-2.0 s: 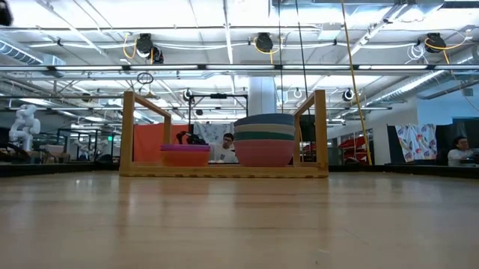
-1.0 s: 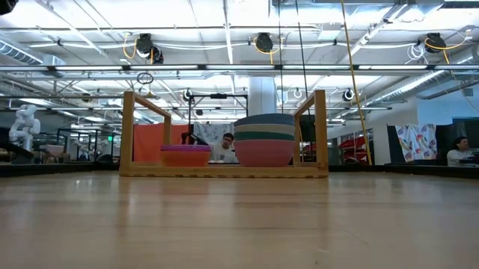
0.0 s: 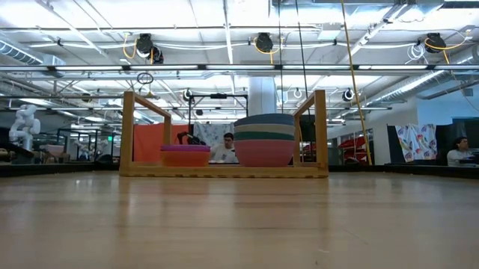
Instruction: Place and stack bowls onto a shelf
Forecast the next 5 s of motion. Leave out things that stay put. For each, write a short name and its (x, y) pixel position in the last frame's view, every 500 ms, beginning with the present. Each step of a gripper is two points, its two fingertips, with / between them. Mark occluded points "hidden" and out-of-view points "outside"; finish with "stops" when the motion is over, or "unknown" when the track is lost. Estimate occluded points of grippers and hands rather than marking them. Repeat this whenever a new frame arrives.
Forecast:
translucent green bowl: hidden hidden hidden (121, 14) (167, 40) (188, 73) (195, 96) (194, 105) (189, 118) (187, 128) (186, 137)
robot's left gripper: outside outside outside (55, 43)/(55, 43) (158, 52)/(158, 52) (183, 78)/(183, 78) (184, 100)/(184, 100) (183, 106)/(183, 106) (178, 122)/(178, 122) stops

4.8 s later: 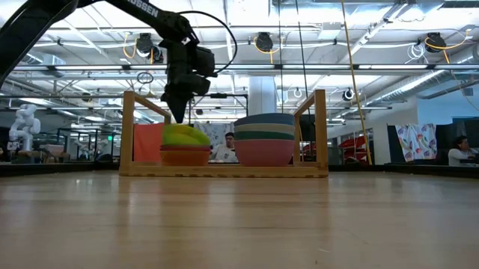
translucent green bowl: (186, 137) (186, 137) (186, 137) (184, 144) (183, 150) stops
robot's left gripper: (181, 123)/(182, 123) (184, 123)/(185, 122) (193, 122)/(194, 122) (170, 142)/(170, 142) (201, 90)/(201, 90) (198, 10)/(198, 10) outside outside outside outside outside

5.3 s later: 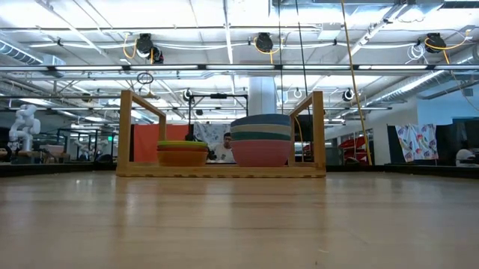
robot's left gripper: outside outside outside outside outside outside outside outside outside (103, 21)/(103, 21) (118, 55)/(118, 54)
robot's right gripper: outside outside outside (399, 1)/(400, 6) (382, 27)/(382, 31) (374, 32)/(374, 37) (363, 47)/(362, 52) (361, 58)/(360, 63) (361, 57)/(360, 62) (364, 43)/(362, 49) (364, 43)/(362, 49)

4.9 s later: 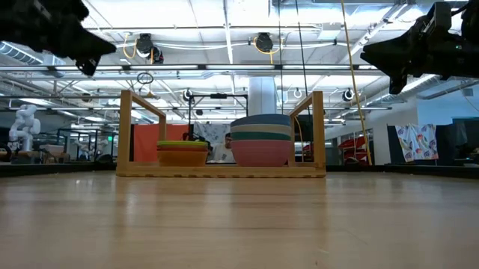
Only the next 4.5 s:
robot's left gripper: (116, 48)/(116, 48) (118, 73)/(117, 72) (108, 78)/(108, 78) (104, 82)/(104, 81) stops
robot's right gripper: (364, 43)/(362, 49) (364, 43)/(362, 49) (364, 46)/(362, 52) (363, 56)/(361, 62) stops

